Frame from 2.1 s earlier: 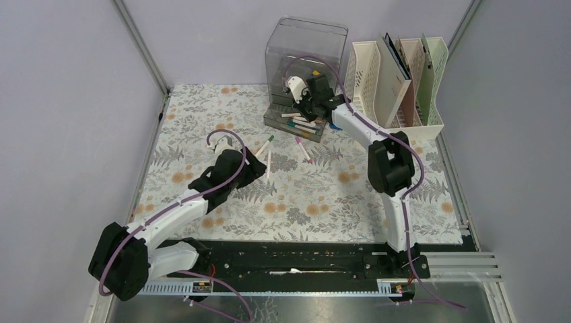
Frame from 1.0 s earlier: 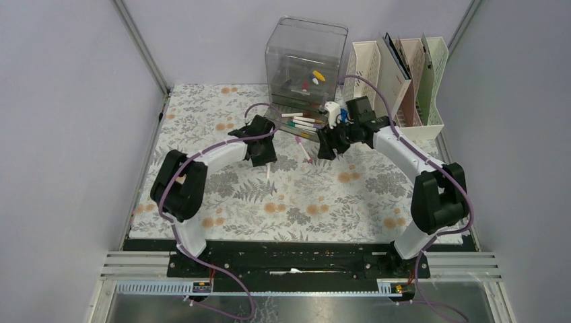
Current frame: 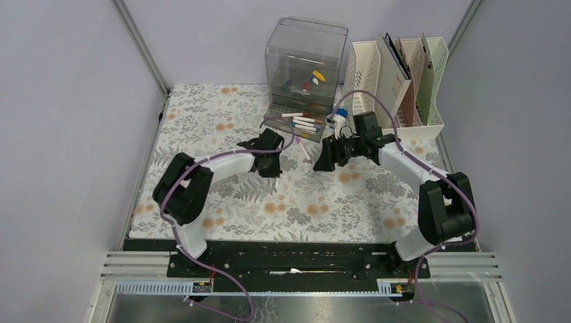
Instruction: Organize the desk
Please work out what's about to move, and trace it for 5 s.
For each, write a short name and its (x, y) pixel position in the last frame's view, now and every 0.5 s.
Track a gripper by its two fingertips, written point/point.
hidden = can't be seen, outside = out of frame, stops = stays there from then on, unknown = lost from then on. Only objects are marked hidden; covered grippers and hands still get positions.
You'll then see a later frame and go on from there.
white marker: (277, 174) (294, 165) (303, 165) (303, 165) (303, 165) (302, 164) (301, 164) (294, 159) (279, 133) (290, 123) (297, 117)
robot's left gripper: (277, 176)/(278, 175) (294, 171)/(295, 170) (304, 169)/(305, 169) (304, 169)/(305, 169) (304, 169)/(305, 169) (303, 170)/(304, 169) (302, 168)/(303, 168) (293, 165)/(294, 165) (281, 138)/(282, 137) (292, 117)/(293, 114) (293, 114)/(296, 107)
robot's right gripper: (313, 168)/(322, 162) (304, 162)/(310, 161) (297, 159)/(303, 158) (295, 159)/(301, 158) (294, 157)/(300, 155) (294, 157)/(300, 155) (295, 160)/(301, 159) (299, 159)/(305, 158) (309, 146)/(314, 145) (317, 145)/(323, 145) (319, 144)/(325, 144)

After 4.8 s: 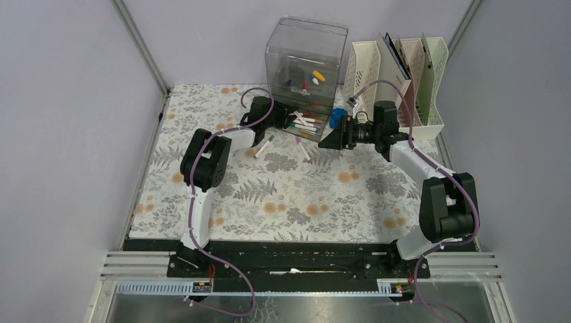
green-capped marker: (264, 146) (264, 146) (264, 146) (264, 146) (267, 146) (272, 145) (277, 140) (286, 115) (293, 120) (299, 123) (299, 123)
robot's left gripper: (295, 115)/(297, 108) (266, 109)/(274, 103) (237, 141)/(259, 135) (251, 147)/(267, 145) (262, 147)/(274, 148) (267, 150)/(267, 150) (278, 143)/(278, 143) (286, 115)/(286, 115) (290, 116)/(292, 104) (267, 110)/(274, 102) (222, 154)/(241, 143)
robot's right gripper: (319, 144)/(325, 144) (319, 144)/(325, 144) (319, 144)/(325, 143) (319, 145)/(325, 145) (325, 151)/(335, 149) (331, 154)/(345, 152) (324, 154)/(332, 151) (324, 155)/(333, 152) (325, 156)/(335, 152) (321, 149)/(331, 144) (300, 160)/(312, 151)

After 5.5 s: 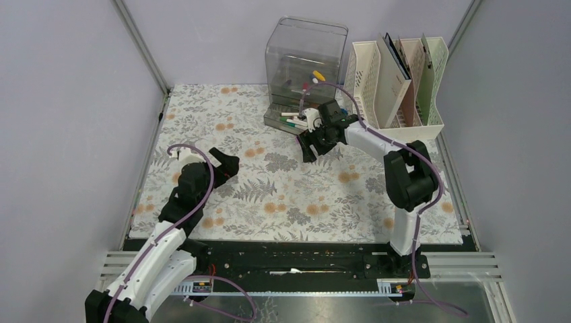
pink-capped marker: hidden (303, 149) (303, 149) (298, 141) (296, 121) (301, 119) hidden hidden hidden hidden hidden
clear plastic drawer: (295, 120) (295, 120) (295, 120) (295, 120) (295, 120) (295, 120) (295, 120) (295, 119) (300, 105) (303, 100) (303, 100)
robot's right gripper: (304, 161)/(317, 151) (303, 157)/(311, 150) (305, 153)/(307, 151) (304, 155)/(305, 154) (298, 123)/(299, 122) (299, 123)/(308, 112) (293, 137)/(295, 135) (297, 137)/(297, 137) (301, 125)/(303, 120) (304, 126)/(310, 113) (301, 141)/(309, 123)

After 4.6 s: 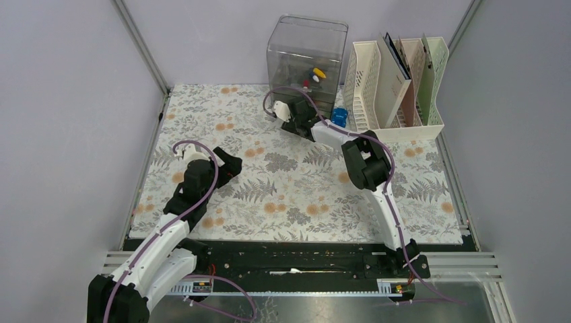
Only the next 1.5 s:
robot's left gripper: (222, 172)/(240, 159) (222, 159)/(241, 148) (202, 93)/(221, 82) (195, 82)/(208, 69)
robot's right gripper: (303, 127)/(310, 111) (300, 143)/(309, 124) (380, 91)/(403, 82) (413, 71)/(445, 70)

